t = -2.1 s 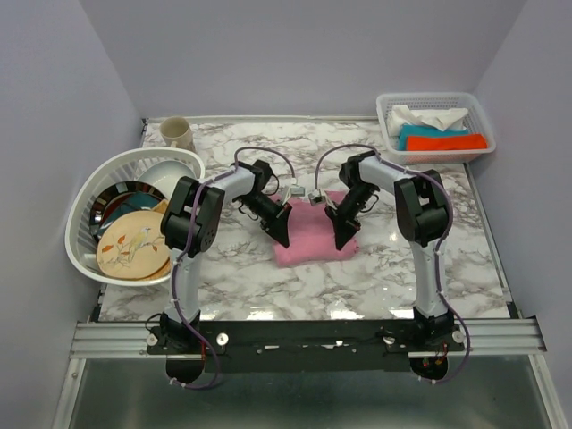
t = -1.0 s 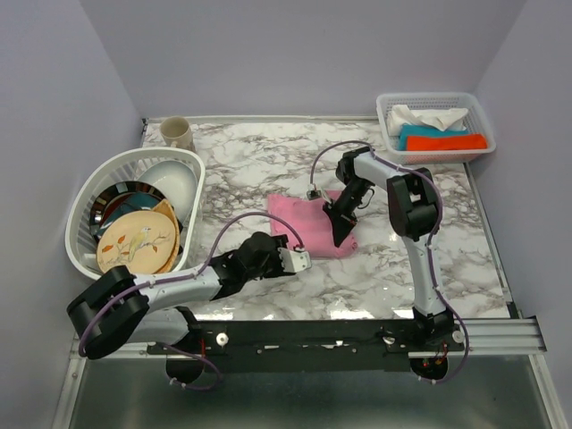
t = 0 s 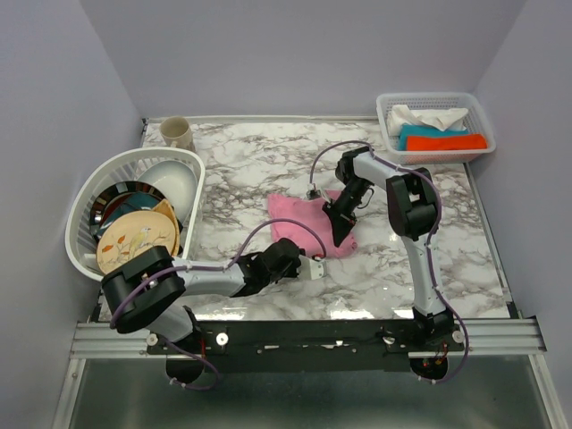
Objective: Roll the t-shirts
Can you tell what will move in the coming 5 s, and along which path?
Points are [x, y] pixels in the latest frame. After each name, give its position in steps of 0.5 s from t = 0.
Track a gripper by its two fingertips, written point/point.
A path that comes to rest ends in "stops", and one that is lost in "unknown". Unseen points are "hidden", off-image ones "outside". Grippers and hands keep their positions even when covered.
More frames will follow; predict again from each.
pink t-shirt: [312, 225] [313, 225] [314, 227] [314, 229] [314, 229] [312, 227] [314, 228] [314, 228] [316, 230] [319, 247] [316, 247]
robot's left gripper: [289, 251]/[289, 255] [291, 241]/[291, 241] [298, 252]/[298, 252] [295, 254]/[295, 254] [293, 251]/[293, 251] [279, 230]/[284, 247] [283, 239]/[290, 266] [293, 239]/[295, 264] [293, 251]/[293, 251] [294, 255]/[294, 255] [288, 256]/[288, 256]
robot's right gripper: [336, 244]/[336, 244] [337, 235]/[338, 225] [358, 249]/[360, 219] [345, 258]/[339, 229] [339, 251]/[336, 239] [335, 238]/[335, 237] [336, 245]/[336, 244] [336, 246]/[336, 245] [337, 248]/[337, 246] [343, 259]/[343, 258] [336, 253]/[336, 252]

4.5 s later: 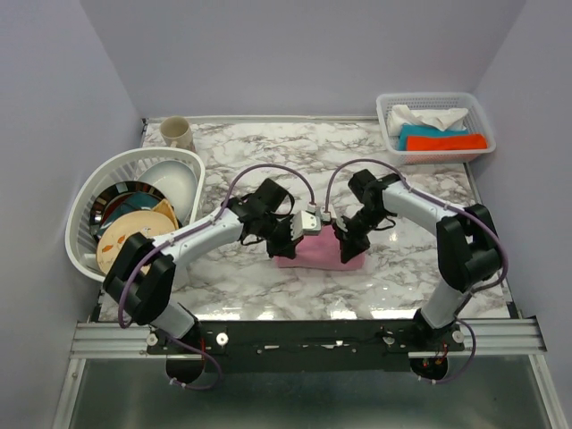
robot's left gripper: [294, 255]/[294, 255] [288, 256]/[288, 256] [286, 253]/[286, 253] [258, 229]/[268, 241] [276, 246]/[280, 274] [285, 251]/[285, 273] [293, 251]/[292, 261] [299, 254]/[298, 257] [302, 266]/[302, 269] stops
robot's right gripper: [343, 259]/[343, 258] [336, 253]/[336, 252] [332, 251]/[332, 250] [331, 250]/[331, 250] [332, 250]/[332, 250] [331, 250]/[332, 250] [331, 252]/[334, 249] [352, 227]/[360, 214] [363, 256]/[367, 226] [351, 277]/[343, 246] [343, 265]/[341, 255]

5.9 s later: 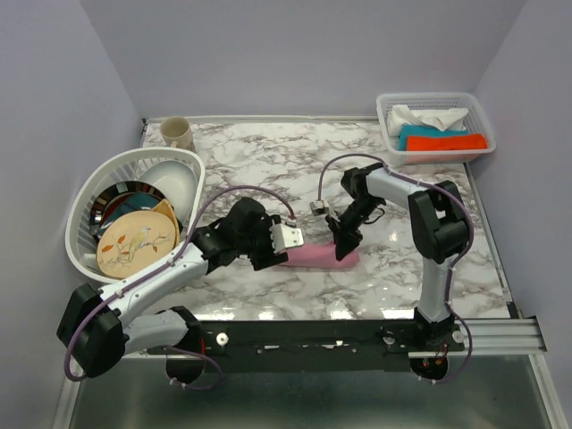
pink t-shirt: [315, 255] [313, 254] [313, 253] [316, 252] [319, 251] [320, 246] stops
robot's left gripper: [273, 235]/[277, 258] [297, 236]/[297, 261] [309, 243]/[307, 267] [314, 247]/[311, 269] [318, 247]/[317, 269] [320, 241]/[322, 260] [321, 242]/[322, 259] [321, 241]/[323, 257] [321, 240]/[323, 254] [321, 240]/[324, 250] [322, 240]/[324, 247]
robot's right gripper: [336, 258]/[335, 256] [334, 256]/[333, 254] [333, 256]/[333, 256] [335, 252]/[335, 254] [350, 245]/[352, 231] [366, 236]/[377, 208] [353, 263]/[355, 232] [350, 263]/[351, 231] [346, 273]/[344, 243] [336, 269]/[332, 240] [324, 261]/[321, 232]

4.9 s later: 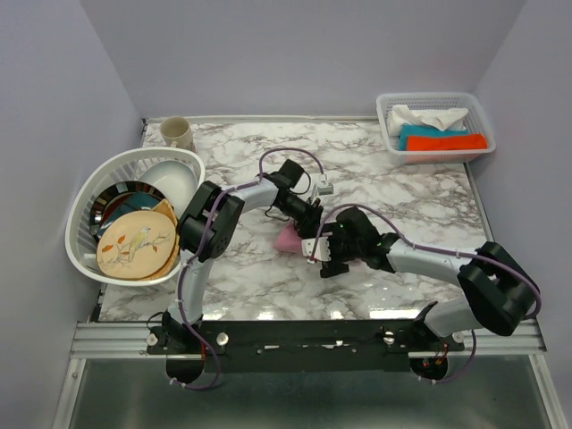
pink t-shirt: [319, 244] [320, 243] [326, 244] [358, 183] [406, 124] [442, 97] [434, 111] [428, 122] [430, 124] [433, 129] [433, 132]
robot's left gripper: [322, 239]/[324, 247] [318, 238]/[320, 242] [301, 182]/[311, 184] [268, 152]/[280, 155] [266, 171]/[279, 176] [264, 186]/[277, 194] [261, 192]/[274, 200] [259, 196]/[273, 204] [258, 201]/[272, 208] [248, 182]/[260, 190] [242, 175]/[256, 185]
robot's right gripper: [325, 262]/[321, 234] [321, 250]/[319, 236] [326, 248]/[324, 241] [360, 183]/[360, 175] [420, 110]/[423, 103] [446, 94]/[448, 87] [434, 117]/[434, 111] [430, 125]/[430, 119] [435, 135]/[435, 118] [445, 136]/[448, 110] [426, 148]/[441, 119]

